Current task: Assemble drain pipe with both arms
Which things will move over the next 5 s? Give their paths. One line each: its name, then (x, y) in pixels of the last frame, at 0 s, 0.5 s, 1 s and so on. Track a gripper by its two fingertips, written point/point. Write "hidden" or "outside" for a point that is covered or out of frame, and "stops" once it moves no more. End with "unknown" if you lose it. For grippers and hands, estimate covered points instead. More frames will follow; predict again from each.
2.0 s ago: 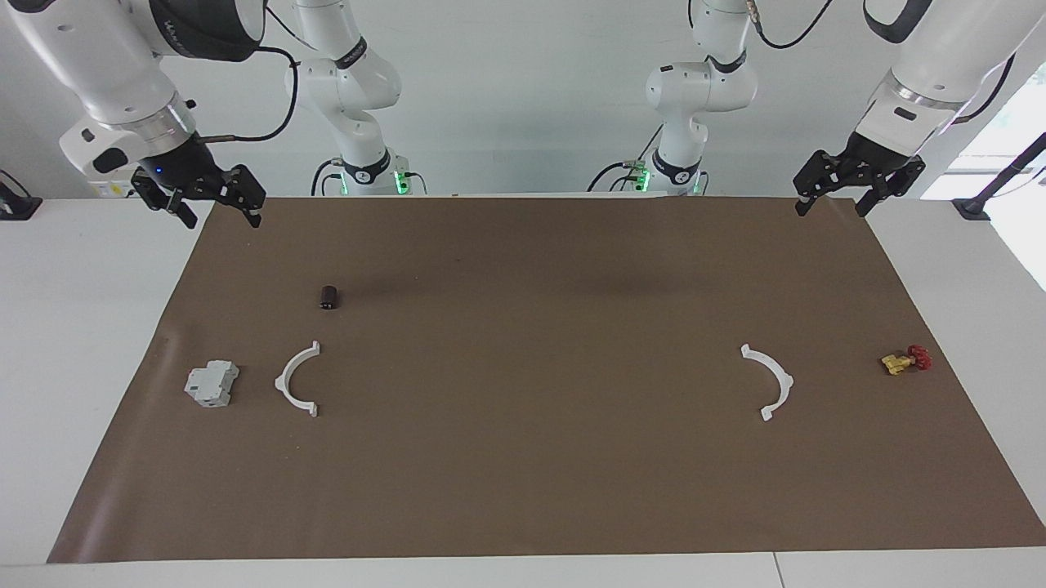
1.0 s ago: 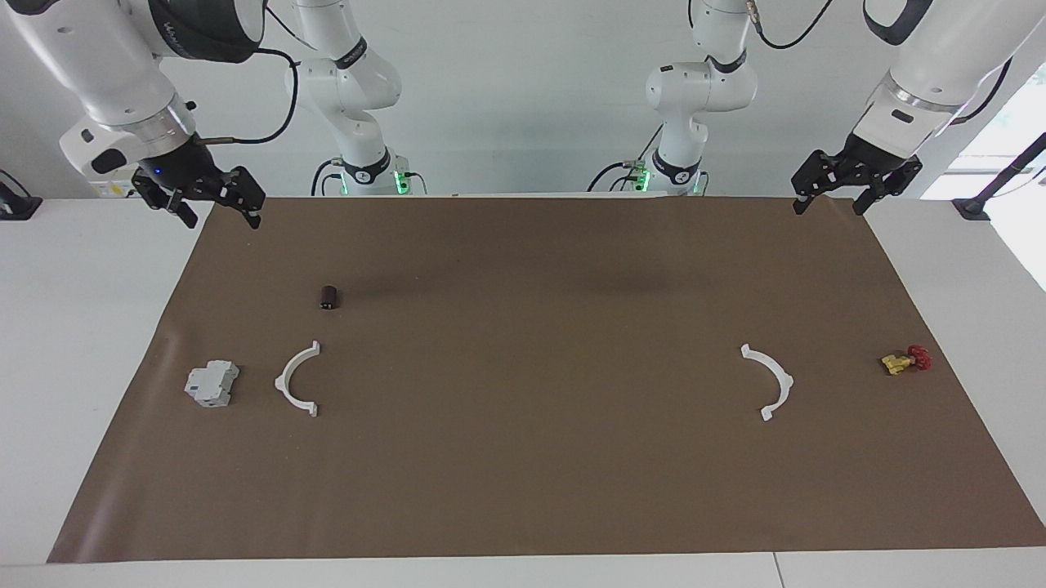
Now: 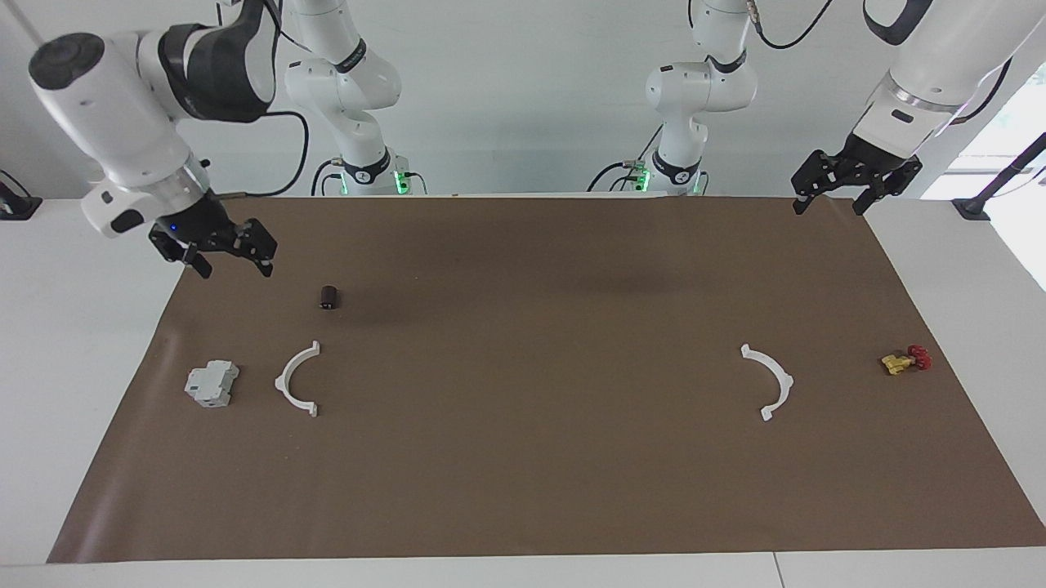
white half-ring pipe clamp: (296, 379) (296, 379) (296, 379) (296, 379) (296, 379) (311, 377) (453, 356) (497, 356) stops
robot's left gripper: (802, 210)/(858, 210) (802, 210)/(858, 210) (802, 210)/(858, 210) (802, 210)/(858, 210) (802, 210)/(857, 210) (802, 210)/(857, 210) (802, 210)/(857, 210) (802, 210)/(857, 210) (801, 210)/(857, 210) (799, 237)/(854, 237) (795, 271)/(848, 270)
robot's right gripper: (220, 313)/(275, 311) (245, 356)/(296, 350) (254, 381)/(294, 373) (262, 385)/(293, 379) (275, 384)/(285, 382) (341, 382)/(352, 380) (472, 352)/(483, 352) (476, 361)/(486, 361) (478, 363)/(489, 363) (457, 359)/(499, 356) (354, 295)/(407, 300)

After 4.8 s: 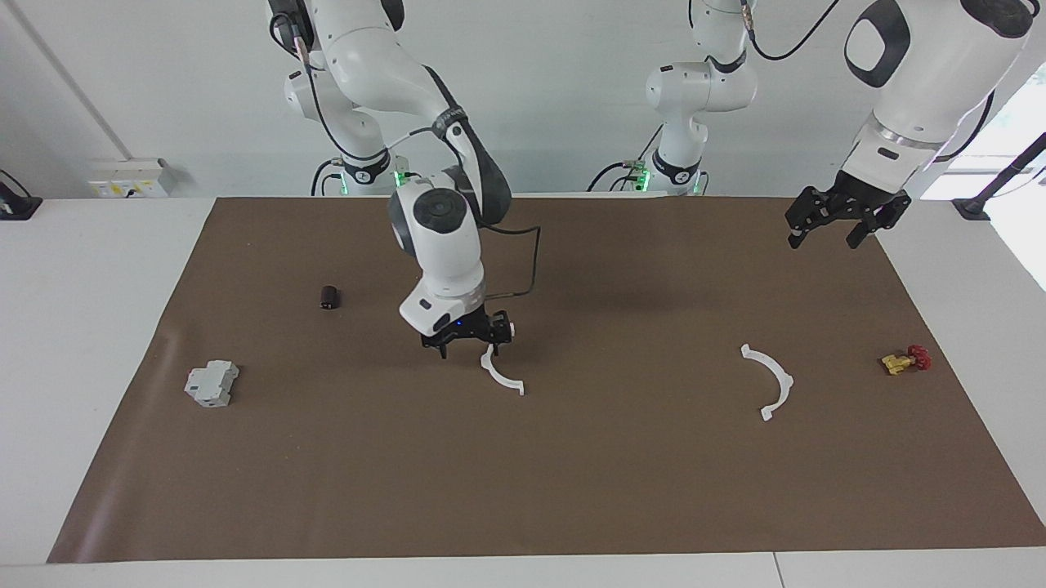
white half-ring pipe clamp: (770, 381) (770, 381) (770, 381) (770, 381) (770, 381) (770, 381) (770, 382) (775, 378) (695, 371) (610, 366) (567, 366)
robot's left gripper: (793, 258)/(847, 257) (791, 302)/(840, 301) (787, 358)/(834, 356) (776, 379)/(820, 376) (773, 384)/(815, 382) (771, 383)/(806, 381) (782, 385)/(792, 384) (790, 372)/(800, 371) (711, 368)/(722, 367) (614, 367)/(625, 366) (574, 370)/(583, 368)
robot's right gripper: (396, 329)/(448, 331) (299, 253)/(354, 258) (235, 203)/(292, 208) (229, 201)/(286, 206) (223, 191)/(281, 195) (224, 193)/(283, 195) (219, 195)/(278, 197) (211, 197)/(270, 199) (204, 197)/(263, 199) stops

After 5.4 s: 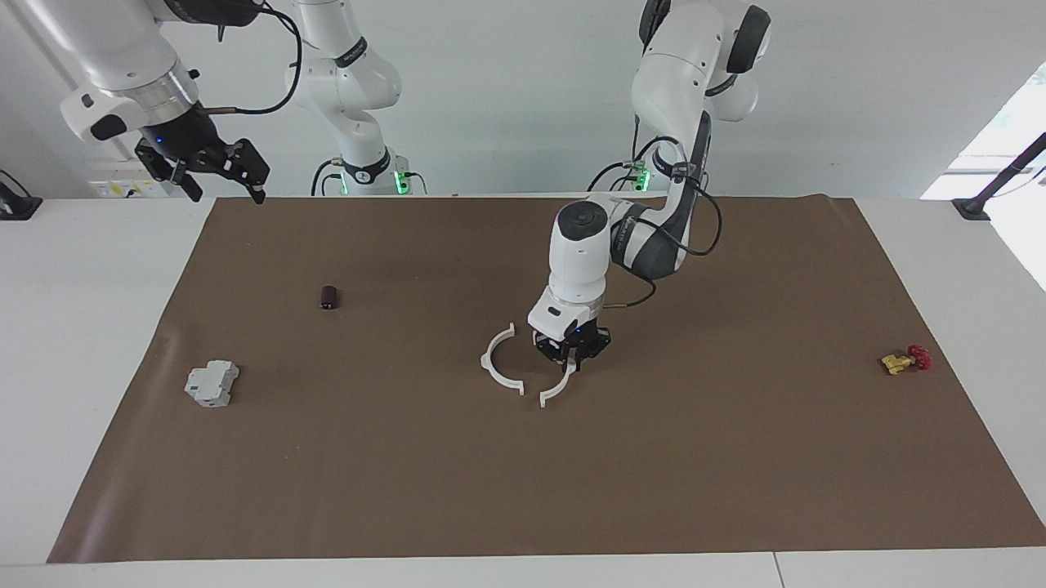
white half-ring pipe clamp: (556, 366) (542, 360) stops
robot's left gripper: (557, 364)/(566, 363) (553, 361)/(562, 361) (547, 359)/(556, 358) (547, 360)/(556, 358) (542, 355)/(551, 354) (544, 358)/(553, 357) (544, 359)/(553, 358) (542, 359)/(551, 358) (532, 358)/(560, 356) (527, 355)/(571, 351) (616, 350)/(661, 339)

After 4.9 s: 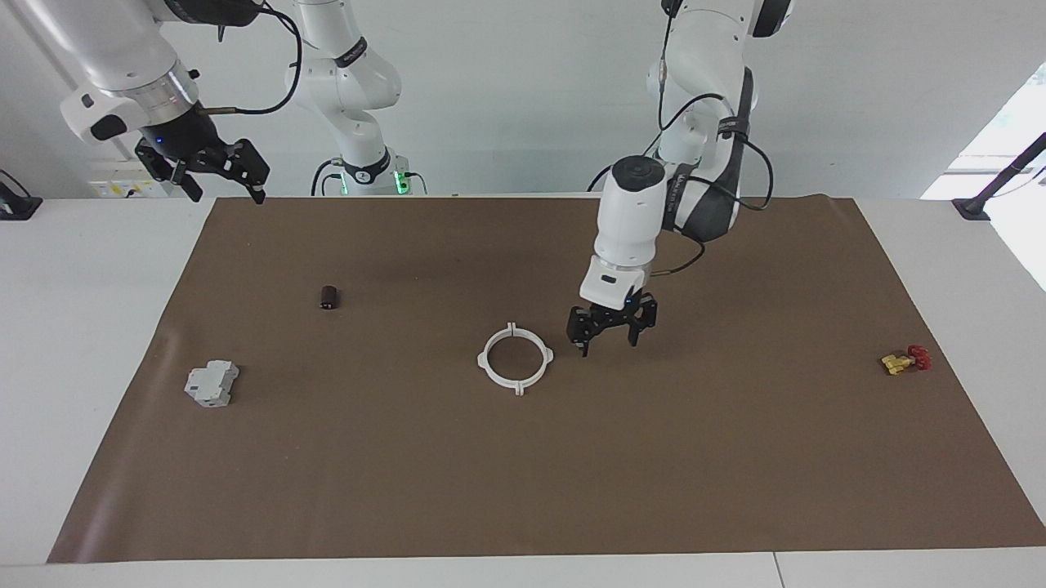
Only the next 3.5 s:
robot's left gripper: (584, 354)/(629, 344) (698, 329)/(746, 320) (774, 271)/(826, 267) (799, 228)/(854, 226) (809, 224)/(862, 222) (821, 218)/(873, 216) stops

